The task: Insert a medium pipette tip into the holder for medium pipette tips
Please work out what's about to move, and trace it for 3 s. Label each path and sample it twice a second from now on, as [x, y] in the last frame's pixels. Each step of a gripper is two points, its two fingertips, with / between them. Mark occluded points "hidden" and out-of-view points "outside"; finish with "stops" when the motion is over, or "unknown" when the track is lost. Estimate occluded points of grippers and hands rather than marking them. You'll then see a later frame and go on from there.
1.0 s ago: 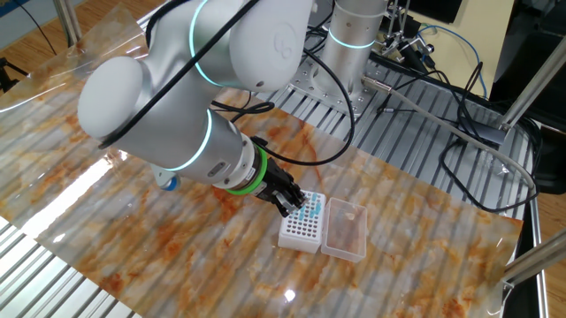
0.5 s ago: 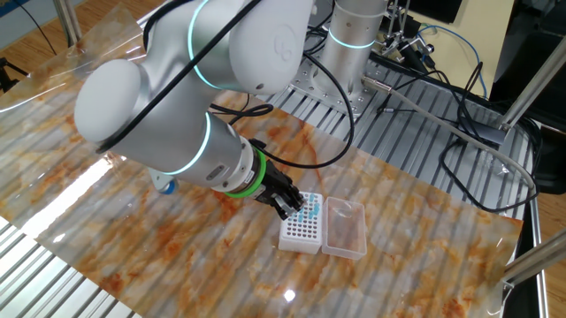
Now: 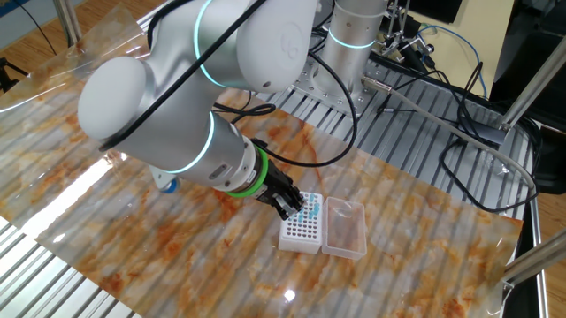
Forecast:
black robot gripper: [294, 216]/[303, 206] [294, 219]/[303, 208] [294, 221]/[303, 211] [294, 222]/[302, 212] [289, 217]/[298, 207] [282, 208]/[289, 199] [275, 200]/[281, 191]

